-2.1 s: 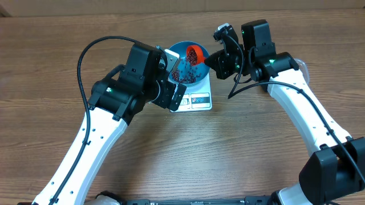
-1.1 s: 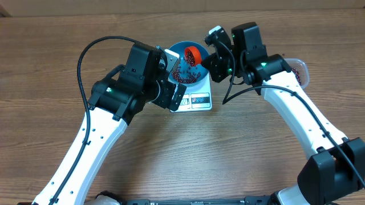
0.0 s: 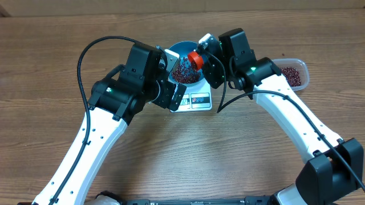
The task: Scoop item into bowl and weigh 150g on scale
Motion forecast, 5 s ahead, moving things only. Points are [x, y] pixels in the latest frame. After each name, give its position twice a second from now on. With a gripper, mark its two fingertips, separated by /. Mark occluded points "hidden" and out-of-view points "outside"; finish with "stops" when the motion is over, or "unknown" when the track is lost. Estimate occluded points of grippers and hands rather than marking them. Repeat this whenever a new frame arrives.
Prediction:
orange measuring scoop: [196, 60] [196, 59] [196, 59] [224, 54] [267, 46] [287, 65] hidden hidden hidden [278, 74] [279, 77]
robot's right gripper: [205, 67]/[205, 67] [204, 65]/[204, 65] [204, 68]/[204, 68] [208, 60]/[208, 60] [276, 50]/[276, 50] [292, 70]/[292, 70] [302, 74]/[302, 74] [295, 77]/[295, 77] [287, 79]/[287, 79] [278, 78]/[278, 78] [281, 79]/[281, 79]

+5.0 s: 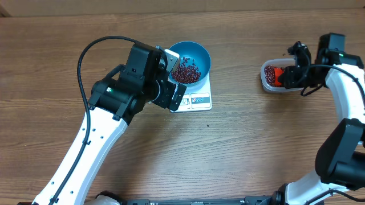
orange measuring scoop: [279, 77] [278, 77] [278, 77] [279, 79] [279, 79] [282, 79] [284, 77] [284, 74] [278, 68] [257, 63] [224, 62]
robot's right gripper: [280, 79]/[280, 79] [281, 81]/[281, 81] [282, 80]/[282, 80] [285, 82]/[285, 82] [288, 82]/[288, 82] [294, 83]/[294, 83] [299, 82]/[299, 82] [299, 80]/[299, 80] [298, 75]/[298, 75] [270, 71]/[270, 71] [238, 64]/[238, 64]

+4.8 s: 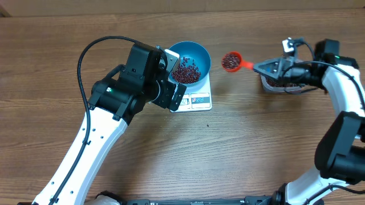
orange measuring scoop: [235, 62] [208, 61] [192, 63] [200, 63] [202, 63] [199, 60] [195, 59] [194, 60] [195, 60] [196, 59] [198, 60]
robot's right gripper: [252, 68]/[252, 68] [221, 60]/[221, 60] [206, 63]/[206, 63] [211, 63]/[211, 63] [213, 63]/[213, 63] [213, 58]/[213, 58] [207, 61]/[207, 61] [206, 62]/[206, 62] stops

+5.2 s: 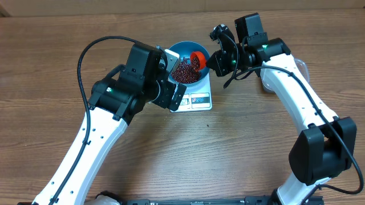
orange measuring scoop: [198, 60] [198, 61] [198, 50] [195, 53] [195, 53] [196, 54] [196, 55] [205, 53] [249, 40] [297, 47] [292, 67]
robot's right gripper: [209, 64]/[209, 64] [209, 63]/[209, 63] [209, 55]/[209, 55] [207, 58]/[207, 58] [204, 60]/[204, 60] [203, 61]/[203, 61] [204, 61]/[204, 61] [204, 61]/[204, 61] [264, 50]/[264, 50] [299, 60]/[299, 60] [291, 69]/[291, 69]

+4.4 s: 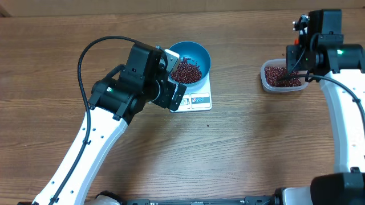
orange measuring scoop: [298, 43] [293, 63] [289, 82] [285, 82] [281, 80] [278, 78] [278, 78] [279, 78] [282, 79] [290, 78] [295, 73]
robot's right gripper: [299, 57]/[299, 57] [292, 69]/[292, 69] [287, 78]/[287, 78] [278, 80]/[278, 80] [278, 79]/[278, 79] [281, 78]/[281, 78] [282, 80]/[282, 80] [285, 82]/[285, 82] [292, 83]/[292, 83] [302, 82]/[302, 82] [310, 80]/[310, 80]

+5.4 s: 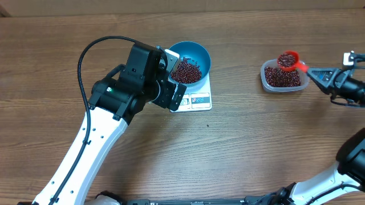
orange measuring scoop: [291, 62] [243, 54] [206, 56] [196, 55] [193, 53] [195, 55] [197, 57] [194, 58] [197, 52] [198, 52] [195, 53]
robot's right gripper: [306, 71]/[306, 72] [260, 61]/[260, 61] [222, 56]/[222, 56] [207, 58]/[207, 58] [203, 59]/[203, 59] [206, 61]/[206, 61] [206, 61]/[206, 61] [203, 61]/[203, 61] stops

